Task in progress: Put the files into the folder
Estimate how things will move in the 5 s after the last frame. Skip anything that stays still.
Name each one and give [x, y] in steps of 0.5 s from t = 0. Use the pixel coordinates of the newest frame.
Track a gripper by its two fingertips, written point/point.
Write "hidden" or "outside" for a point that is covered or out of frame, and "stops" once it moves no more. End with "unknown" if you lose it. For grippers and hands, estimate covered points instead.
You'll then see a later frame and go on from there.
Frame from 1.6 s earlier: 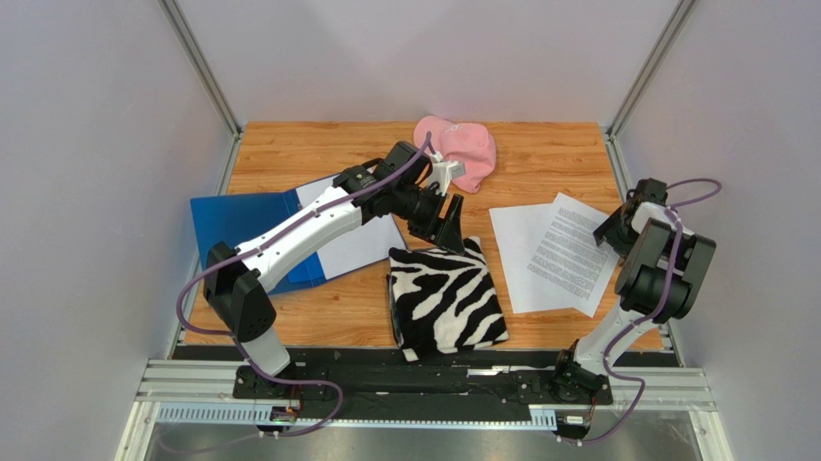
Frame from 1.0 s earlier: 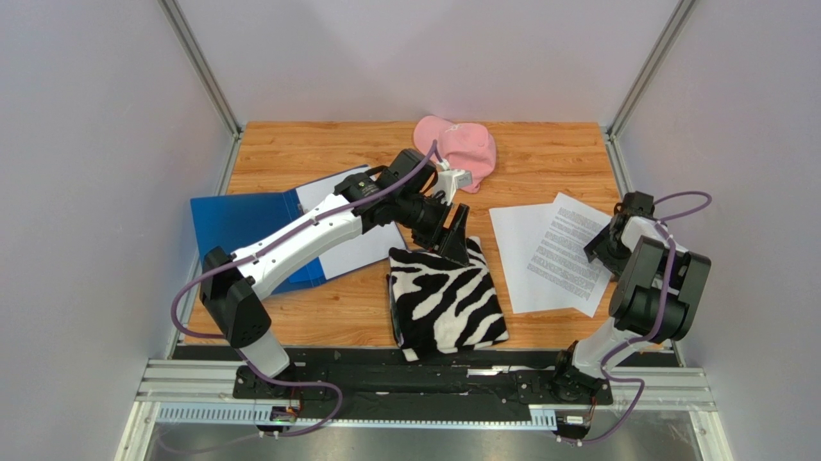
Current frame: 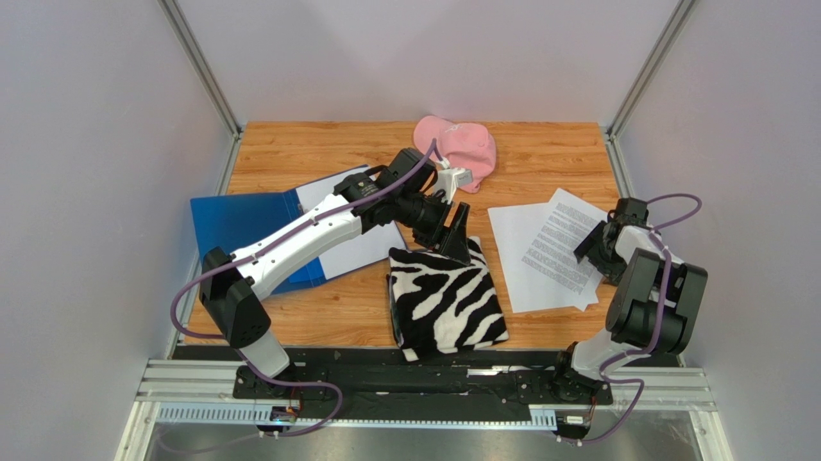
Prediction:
printed paper sheet: [571, 246] [572, 242] [569, 238] [561, 236] [555, 234] [554, 234] [554, 234] [552, 234] [555, 235] stops
robot's left gripper: [453, 255]/[470, 263] [452, 256]/[469, 264] [460, 253]/[478, 261] [475, 238]/[494, 246] [509, 249]/[522, 269] [524, 269]/[530, 294] [531, 263]/[535, 279] [534, 264]/[534, 266] [539, 260]/[539, 261] [538, 262]/[538, 263] [535, 262]/[539, 279]
robot's right gripper: [580, 261]/[604, 280] [587, 263]/[601, 273] [585, 259]/[593, 265] [579, 253]/[583, 256] [571, 253]/[574, 256] [569, 253]/[572, 256] [569, 253]/[571, 256] [569, 242]/[581, 255] [582, 224]/[599, 244] [577, 231]/[588, 251] [583, 224]/[583, 225]

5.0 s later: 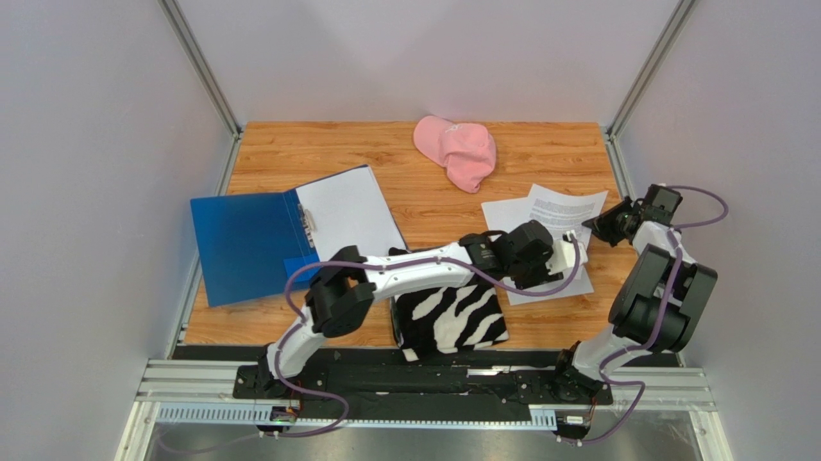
printed paper sheet: [559, 232] [526, 162] [423, 141] [346, 186] [351, 217] stops
robot's left gripper: [534, 261]/[539, 279] [412, 186]/[432, 202] [293, 209]/[322, 215] [287, 209]/[316, 214] [293, 210]/[322, 215] [296, 212]/[325, 217] stops
robot's right gripper: [584, 222]/[585, 223] [559, 143]/[559, 143] [412, 132]/[412, 132] [357, 161]/[357, 161] [369, 187]/[369, 187] [374, 191]/[374, 191] [373, 192]/[373, 192] [368, 194]/[368, 194] [372, 202]/[372, 202] stops

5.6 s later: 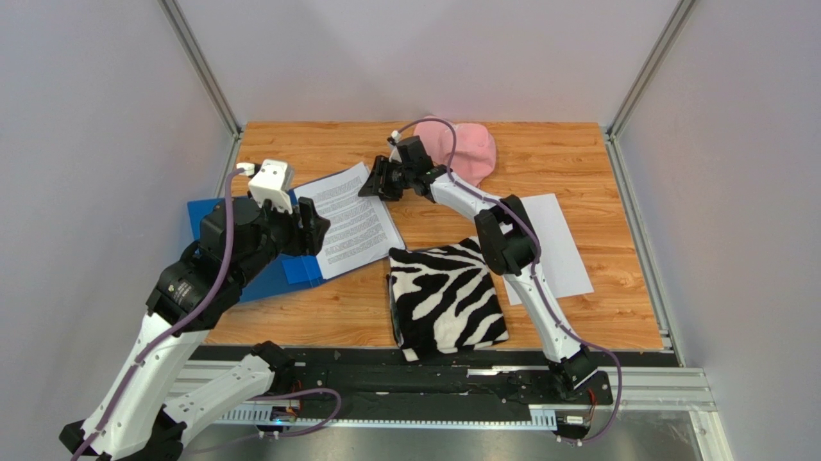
robot's left gripper: [301, 215]/[329, 220] [299, 215]/[327, 221] [298, 215]/[327, 221] [330, 213]/[354, 220] [456, 224]/[469, 233] [477, 236]/[490, 243] [422, 214]/[436, 215] [425, 216]/[438, 217] [426, 217]/[439, 219] [442, 218]/[455, 216] [510, 233]/[515, 234]
robot's right gripper: [359, 194]/[370, 198] [350, 189]/[369, 190] [356, 182]/[383, 180] [423, 155]/[457, 155] [578, 222]/[608, 245] [525, 232]/[554, 241] [487, 229]/[494, 228] [490, 240]/[498, 238] [492, 240]/[493, 240] [498, 232]/[498, 232] [569, 252]/[594, 276]

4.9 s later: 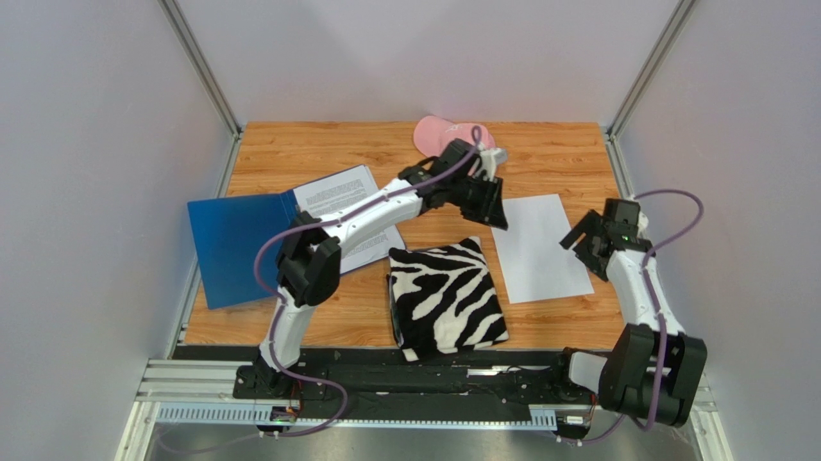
plain white paper sheet: [538, 248] [538, 248] [534, 247] [533, 247] [529, 248] [530, 251] [533, 253] [535, 255] [536, 255] [532, 253] [551, 216]
robot's left gripper: [500, 226]/[507, 227] [526, 242]/[526, 242] [519, 254]/[522, 255] [511, 251]/[525, 256] [513, 256]/[527, 261] [515, 260]/[528, 264] [517, 262]/[531, 265] [520, 263]/[533, 266] [521, 264]/[534, 267] [520, 264]/[535, 267] [505, 237]/[533, 244]
robot's right gripper: [563, 246]/[588, 266] [586, 263]/[608, 297] [575, 268]/[596, 300] [575, 267]/[594, 299] [563, 256]/[580, 284] [554, 255]/[569, 283] [549, 257]/[559, 288] [552, 254]/[557, 286] [561, 238]/[566, 268] [561, 248]/[567, 269] [577, 224]/[577, 225]

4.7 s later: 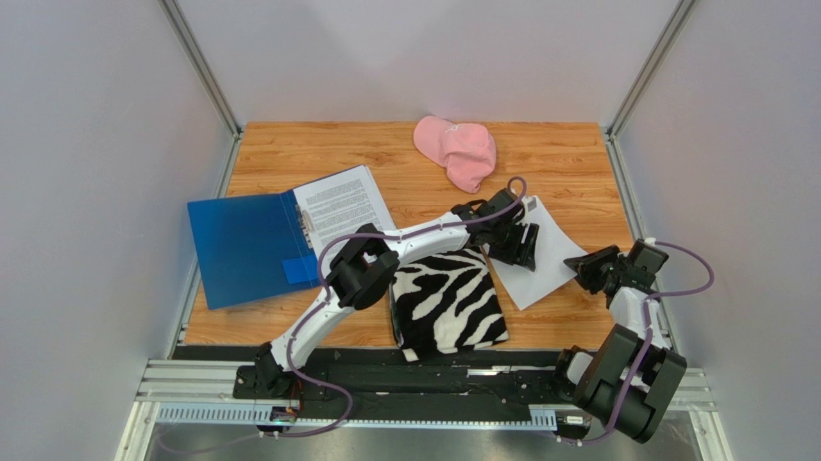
plain white paper sheet: [530, 252] [541, 186] [428, 147] [346, 161] [346, 181] [352, 195] [347, 212] [348, 215] stops
robot's left gripper: [515, 264]/[535, 269] [414, 174]/[442, 180] [288, 216]/[325, 215] [268, 225]/[309, 220] [283, 223]/[320, 214] [284, 227]/[320, 216] [285, 227]/[320, 215] [281, 224]/[316, 212] [217, 253]/[252, 230] [198, 272]/[232, 246] [200, 269]/[233, 243]
robot's right gripper: [565, 259]/[567, 264] [553, 154]/[553, 154] [388, 131]/[388, 131] [359, 137]/[359, 137] [376, 176]/[376, 176] [392, 182]/[392, 182] [381, 203]/[382, 204] [375, 218]/[397, 219] [388, 204]/[409, 197] [385, 214]/[401, 209] [382, 231]/[393, 229]

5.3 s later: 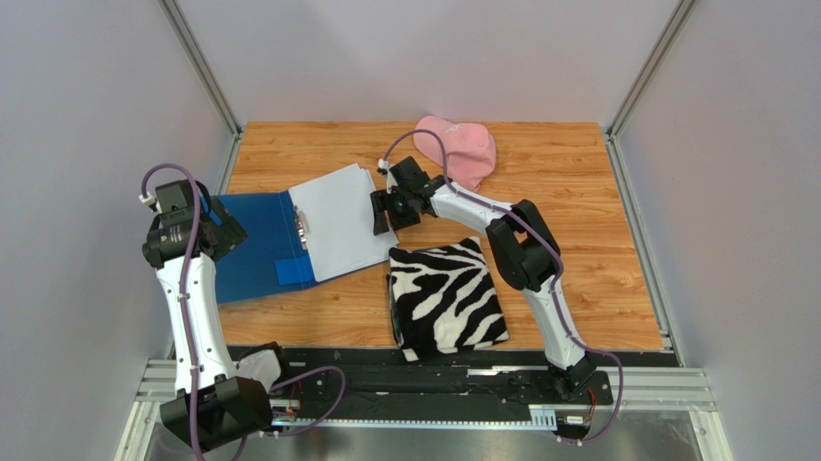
plain white paper sheet: [343, 222] [343, 222] [343, 222] [343, 220] [344, 219] [351, 215] [358, 209] stops
blue folder: [290, 237] [290, 237] [290, 237] [290, 237] [292, 235] [299, 230] [307, 222] stops
robot's left gripper: [201, 267]/[234, 241] [197, 243]/[229, 220] [186, 262]/[217, 237] [197, 294]/[227, 270] [196, 282]/[225, 259] [209, 273]/[227, 256] [226, 252]/[228, 250] [229, 245]/[229, 245] stops
robot's right gripper: [376, 232]/[395, 227] [363, 214]/[382, 207] [366, 215]/[383, 211] [365, 215]/[382, 211] [365, 215]/[381, 212] [378, 207]/[397, 200] [387, 210]/[407, 201] [395, 218]/[414, 208] [388, 230]/[407, 220] [386, 226]/[407, 212] [376, 215]/[398, 201]

